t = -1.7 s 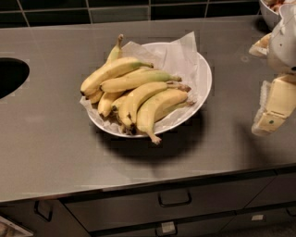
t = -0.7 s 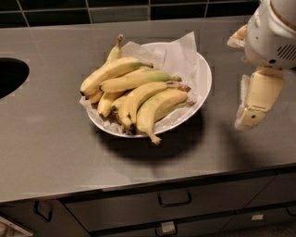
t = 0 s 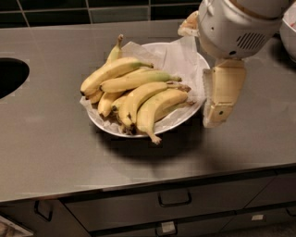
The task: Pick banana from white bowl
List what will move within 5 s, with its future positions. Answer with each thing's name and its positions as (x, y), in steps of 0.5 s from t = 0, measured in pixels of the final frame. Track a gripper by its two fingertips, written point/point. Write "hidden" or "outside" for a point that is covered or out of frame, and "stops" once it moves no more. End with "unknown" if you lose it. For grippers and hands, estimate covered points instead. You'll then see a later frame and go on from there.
robot gripper: (180, 32)/(210, 125) (175, 27)/(205, 123) (162, 25)/(193, 116) (144, 25)/(176, 108) (127, 25)/(160, 100) (121, 31)/(145, 97) (116, 36)/(139, 97) (111, 43)/(131, 94) (111, 43)/(131, 93) (118, 40)/(135, 90) (125, 37)/(140, 86)

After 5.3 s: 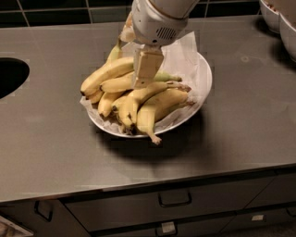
robot gripper: (123, 39)/(137, 87) (122, 49)/(133, 88) (121, 53)/(133, 90) (111, 46)/(124, 86) (109, 44)/(123, 82) (111, 47)/(122, 80) (112, 51)/(123, 78) (113, 54)/(121, 73) (114, 58)/(120, 69) (115, 60)/(120, 68) (116, 58)/(124, 76)

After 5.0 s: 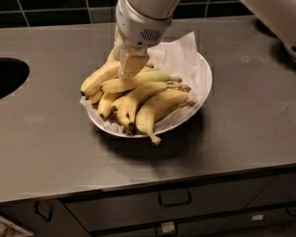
robot gripper: (116, 58)/(124, 76) (116, 57)/(124, 75) (117, 56)/(124, 74) (119, 61)/(127, 78) (121, 65)/(129, 82) (122, 66)/(130, 83) (123, 67)/(131, 85) (124, 68)/(132, 85) (125, 69)/(133, 84) stops

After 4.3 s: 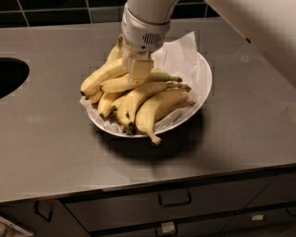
robot gripper: (125, 69)/(133, 84) (125, 70)/(134, 85) (126, 70)/(134, 85) (126, 71)/(134, 86) (124, 71)/(132, 87) (122, 72)/(131, 87) (120, 75)/(129, 88) (116, 71)/(126, 87) (114, 57)/(125, 74) (113, 46)/(125, 66) (111, 46)/(122, 65)

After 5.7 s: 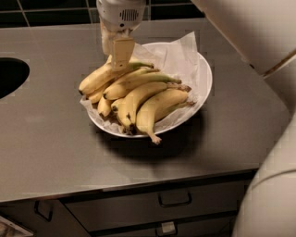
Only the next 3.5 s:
yellow banana: (110, 73) (110, 73) (110, 73) (110, 73) (110, 73) (109, 72) (110, 71) (127, 68)
robot gripper: (106, 53)/(118, 70) (103, 57)/(115, 73) (102, 60)/(113, 75) (101, 62)/(113, 78) (101, 62)/(114, 80) (102, 65)/(113, 78) (103, 63)/(113, 76) (119, 55)/(131, 76)

